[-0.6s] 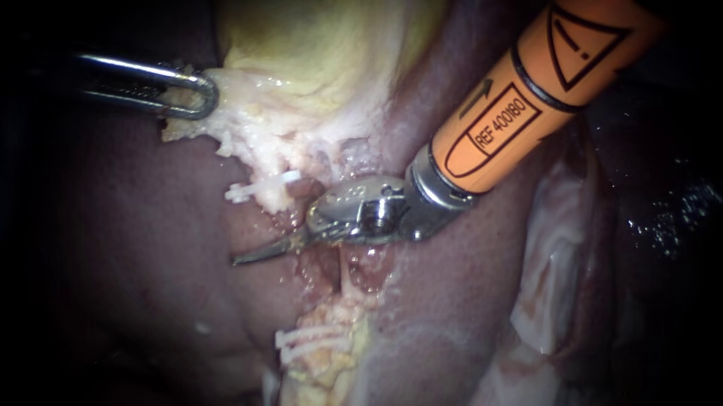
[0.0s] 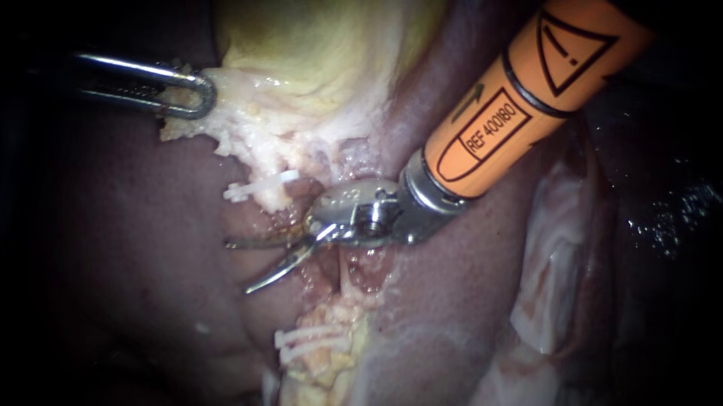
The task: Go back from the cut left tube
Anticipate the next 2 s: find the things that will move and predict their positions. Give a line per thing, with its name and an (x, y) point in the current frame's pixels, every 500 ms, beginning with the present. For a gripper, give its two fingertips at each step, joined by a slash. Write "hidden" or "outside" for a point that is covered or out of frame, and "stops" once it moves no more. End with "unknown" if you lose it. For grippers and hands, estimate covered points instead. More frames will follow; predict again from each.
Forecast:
yellow gallbladder with clipped duct: (310, 81) (310, 81) (312, 82) (322, 84) (330, 87)
left gripper (forceps): (215, 94)/(211, 103) (214, 94)/(210, 103) (218, 96)/(215, 105) (236, 106)/(233, 115) (253, 116)/(250, 125)
right gripper (scissors): (224, 245)/(245, 292) (343, 239)/(355, 295) (441, 208)/(445, 270) (461, 197)/(464, 259) (461, 197)/(464, 259)

